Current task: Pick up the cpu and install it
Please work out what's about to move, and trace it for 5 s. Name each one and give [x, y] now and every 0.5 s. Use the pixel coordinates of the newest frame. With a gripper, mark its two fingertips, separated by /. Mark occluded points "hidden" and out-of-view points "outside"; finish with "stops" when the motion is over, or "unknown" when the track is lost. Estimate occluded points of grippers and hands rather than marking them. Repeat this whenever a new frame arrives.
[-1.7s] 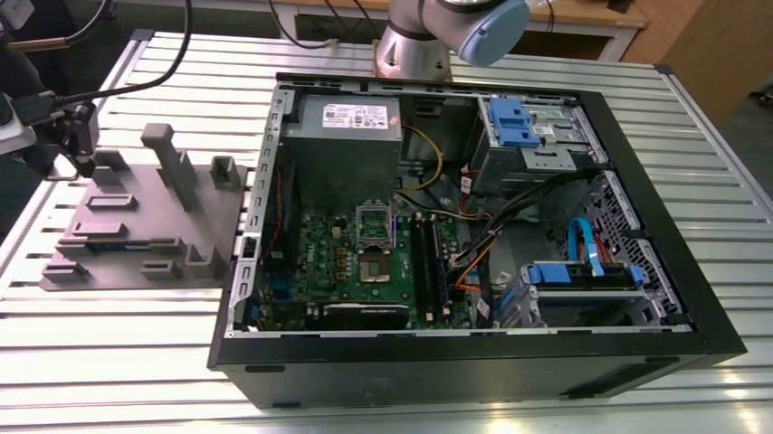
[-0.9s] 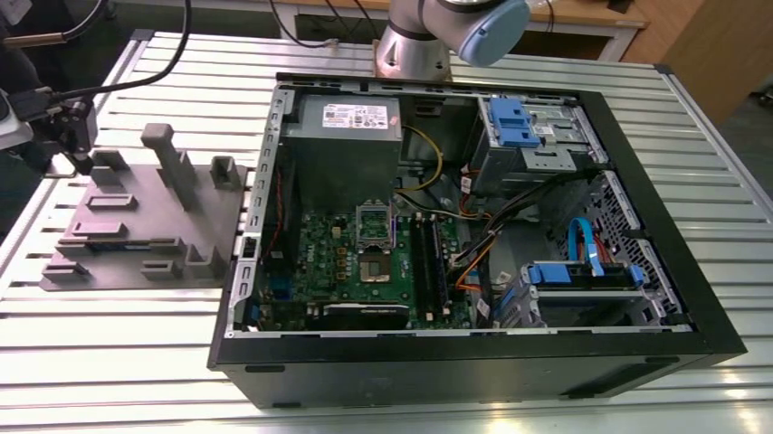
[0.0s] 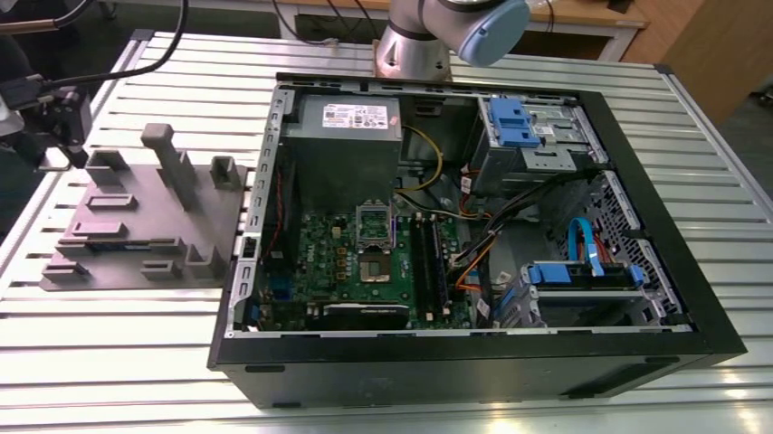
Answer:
silver square CPU chip: [56, 160] [54, 157] [54, 157] [54, 157] [52, 154] [50, 151] [48, 149] [46, 148] stops
gripper: [84, 170]/[48, 170] [81, 166]/[45, 166] [81, 166]/[45, 166] [83, 166]/[48, 166] [83, 165]/[47, 165] [79, 161]/[43, 161] [78, 159]/[41, 159] [77, 158]/[40, 158] stops

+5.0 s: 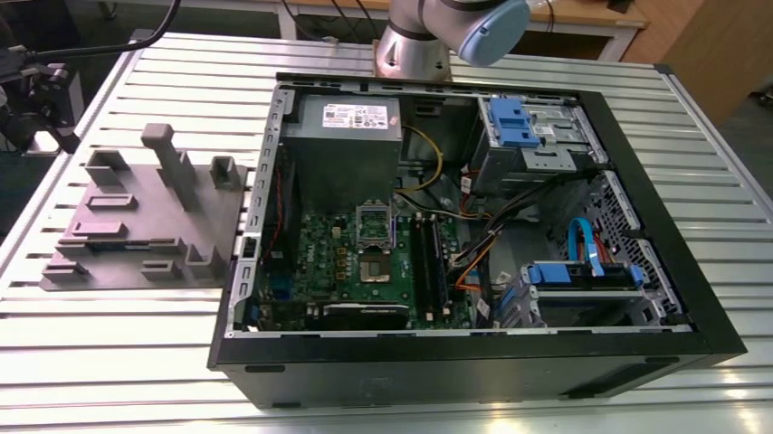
silver square CPU chip: [42, 143] [42, 143] [42, 142] [39, 139] [36, 134] [32, 131] [29, 127] [27, 124] [24, 121] [22, 118] [20, 116]
gripper: [74, 154]/[36, 154] [73, 154]/[36, 154] [73, 153]/[35, 153] [70, 150]/[33, 150] [67, 146]/[29, 146] [64, 142]/[25, 142] [61, 139]/[22, 138] [58, 135]/[18, 135] [56, 132]/[16, 131] [53, 129]/[12, 128] [51, 126]/[10, 125]

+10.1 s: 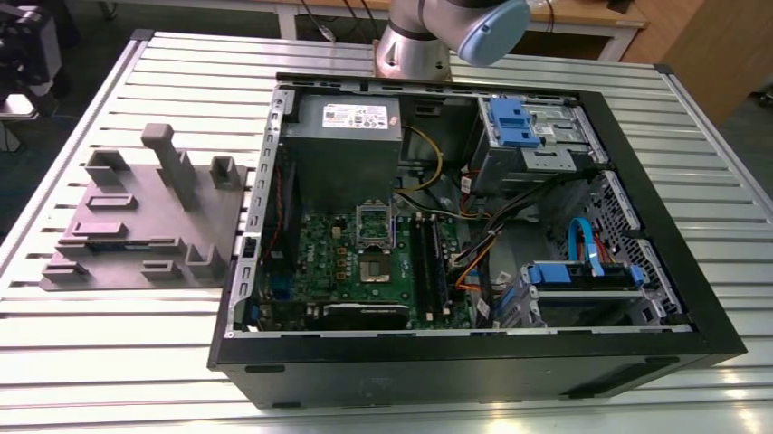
silver square CPU chip: [17, 106] [20, 106] [24, 107] [27, 107] [31, 107] [34, 107] [37, 107] [40, 107] [43, 107] [47, 107] [50, 107]
gripper: [49, 119]/[7, 119] [53, 119]/[11, 119] [58, 119]/[15, 119] [61, 120]/[19, 119] [64, 120]/[22, 119] [67, 120]/[25, 119] [70, 120]/[28, 119] [72, 120]/[31, 119] [75, 120]/[34, 119] [78, 120]/[37, 119] [81, 120]/[40, 120]

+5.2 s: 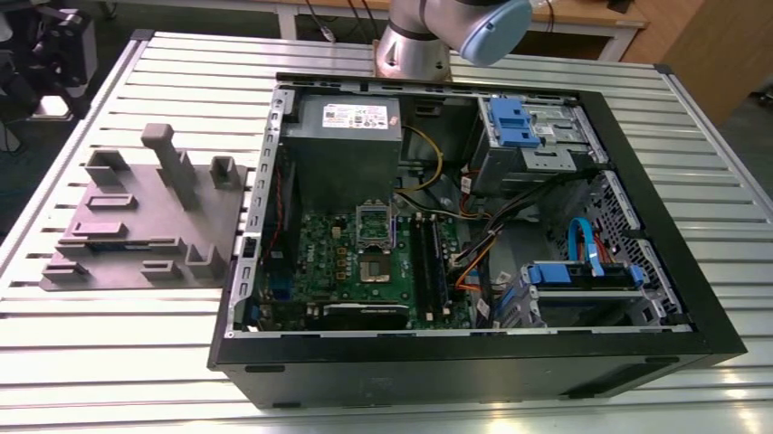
silver square CPU chip: [51, 107] [54, 107] [57, 107] [60, 107] [62, 107] [65, 108] [67, 108] [70, 108] [73, 108] stops
gripper: [82, 120]/[41, 120] [85, 120]/[44, 120] [88, 120]/[47, 120] [91, 120]/[49, 120] [93, 120]/[52, 120] [96, 121]/[55, 120] [99, 121]/[58, 120] [101, 121]/[61, 120] [104, 121]/[63, 120] stops

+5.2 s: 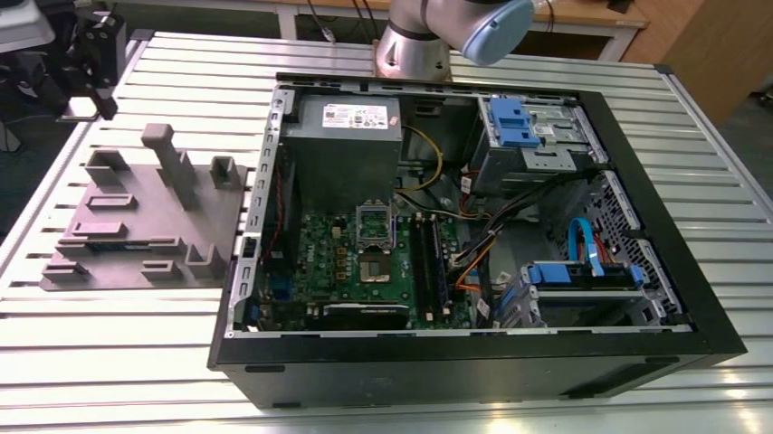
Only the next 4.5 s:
silver square CPU chip: [80, 108] [82, 108] [85, 108] [87, 108] [89, 108] [91, 108] [93, 108] stops
gripper: [110, 121]/[69, 120] [112, 121]/[71, 120] [114, 121]/[73, 120] [116, 121]/[75, 120] [118, 121]/[77, 121] [120, 121]/[79, 121] [122, 121]/[82, 121] [124, 121]/[84, 121] stops

